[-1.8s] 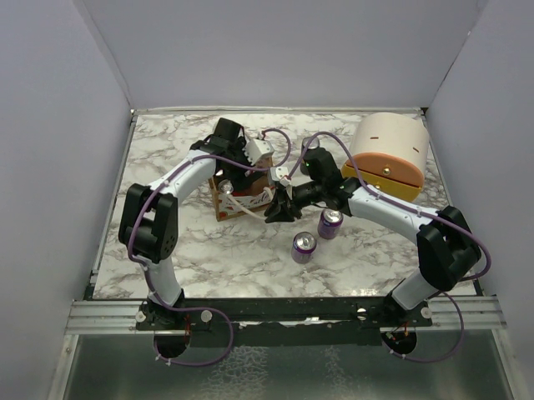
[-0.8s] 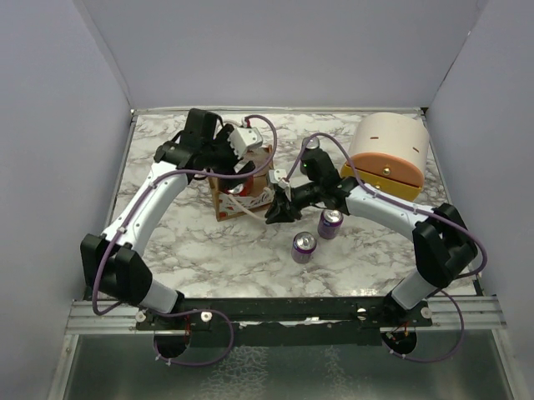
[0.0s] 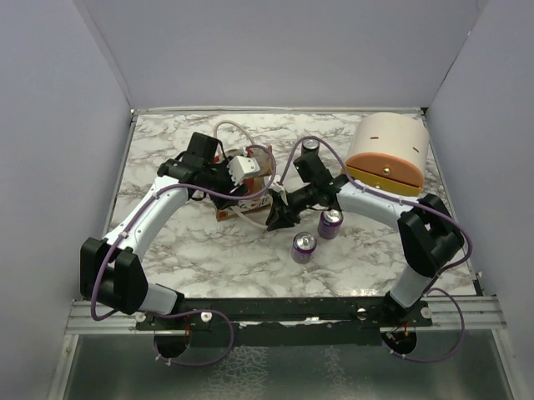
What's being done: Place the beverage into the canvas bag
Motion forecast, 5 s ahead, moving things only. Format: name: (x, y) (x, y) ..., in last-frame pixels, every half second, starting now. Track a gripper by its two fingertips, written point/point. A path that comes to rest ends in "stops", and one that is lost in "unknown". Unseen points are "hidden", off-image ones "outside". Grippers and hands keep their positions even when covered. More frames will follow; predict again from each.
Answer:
black and yellow can: (309, 156) (309, 156) (309, 156) (309, 156) (309, 156) (309, 156) (309, 157) (310, 152) (291, 146) (278, 150) (262, 162)
robot's left gripper: (231, 186)/(237, 202) (231, 162)/(242, 184) (225, 152)/(241, 172) (224, 148)/(241, 168) (221, 147)/(239, 167) (220, 148)/(239, 168) (220, 149)/(238, 169) (226, 164)/(239, 187) (233, 190)/(238, 212) (248, 202)/(249, 216) (245, 221)/(245, 224)
robot's right gripper: (267, 230)/(266, 225) (265, 215)/(261, 191) (296, 217)/(298, 188) (312, 189)/(326, 166) (301, 159)/(321, 140) (302, 154)/(322, 138) (301, 153)/(312, 144) (304, 149)/(315, 138) (297, 139)/(306, 125) (280, 150)/(283, 133) (260, 167)/(262, 152)

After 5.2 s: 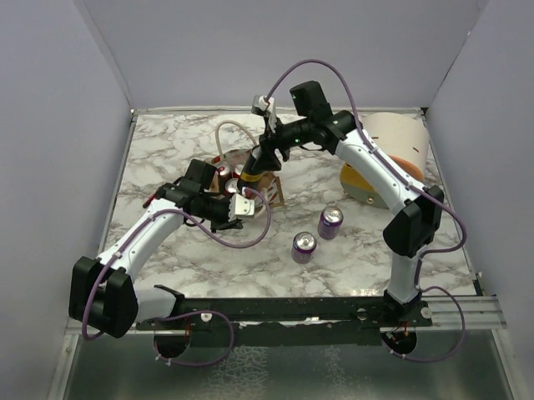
black and yellow can: (253, 167) (259, 166) (256, 175) (254, 179) (251, 184) stops
robot's right gripper: (253, 167)/(256, 153) (255, 163)/(261, 148) (250, 174)/(257, 160) (247, 183)/(254, 169) (244, 190)/(251, 176) (243, 191)/(250, 177) (241, 193)/(248, 178) (237, 195)/(246, 174) (236, 189)/(245, 167) (249, 168)/(260, 145) (303, 179)/(314, 154)

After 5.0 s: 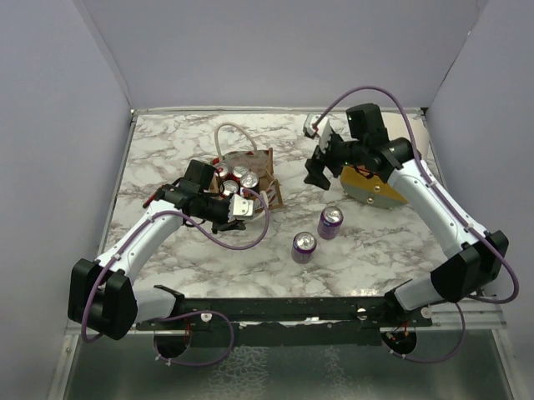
purple can: (330, 223) (330, 223) (330, 223) (330, 222) (327, 212) (316, 185) (297, 154) (277, 153) (257, 151) (257, 152) (262, 156)
robot's right gripper: (304, 180)/(314, 155) (321, 221)/(330, 193) (326, 230)/(335, 205) (325, 225)/(334, 207) (325, 222)/(333, 206) (317, 189)/(325, 170) (296, 157)/(303, 137) (263, 150)/(269, 133) (251, 153)/(259, 137) (253, 154)/(261, 139) (259, 158)/(269, 143)

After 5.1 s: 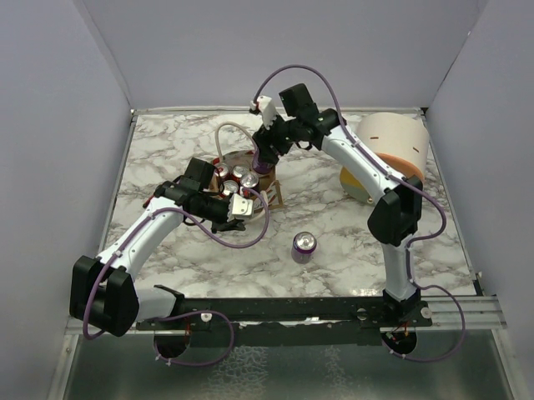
purple can: (264, 157) (264, 165) (264, 171) (263, 175) stops
robot's right gripper: (260, 159)/(270, 144) (257, 164)/(267, 148) (256, 173)/(262, 155) (257, 175)/(262, 156) (258, 180)/(262, 161) (258, 181)/(262, 163) (258, 182)/(262, 163) (257, 182)/(262, 162) (256, 174)/(262, 154) (262, 160)/(271, 138) (295, 189)/(302, 167)

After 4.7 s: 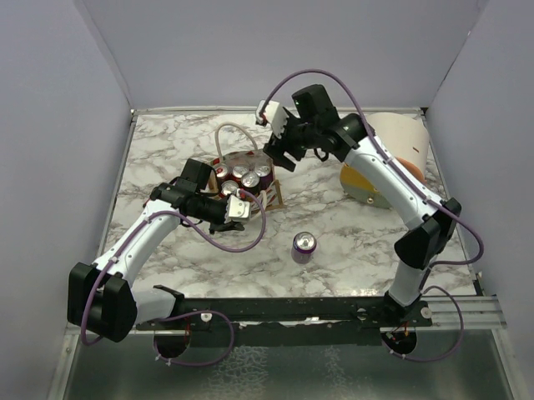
purple can: (304, 248) (304, 248) (303, 248) (303, 247) (301, 247) (294, 215) (283, 164) (267, 150) (262, 154) (263, 156) (266, 164)
robot's right gripper: (274, 163)/(284, 140) (303, 224)/(307, 196) (312, 251)/(312, 222) (304, 254)/(303, 228) (299, 253)/(297, 233) (292, 223)/(292, 202) (279, 171)/(283, 146) (260, 157)/(266, 136) (254, 160)/(261, 142) (255, 158)/(263, 140) (260, 164)/(268, 147)

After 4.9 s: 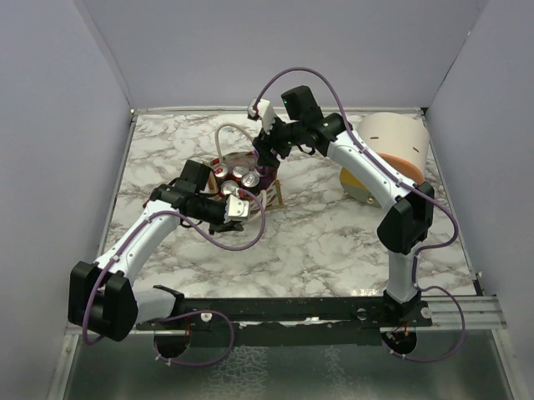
purple can: (265, 162) (268, 170) (269, 172) (269, 176) (268, 179) (266, 182) stops
robot's right gripper: (259, 162)/(267, 144) (264, 171)/(271, 154) (264, 175)/(271, 158) (264, 181)/(270, 165) (263, 187)/(269, 171) (262, 191)/(268, 175) (262, 191)/(268, 174) (262, 192)/(269, 174) (262, 192)/(269, 172) (258, 184)/(265, 164) (261, 180)/(265, 171)

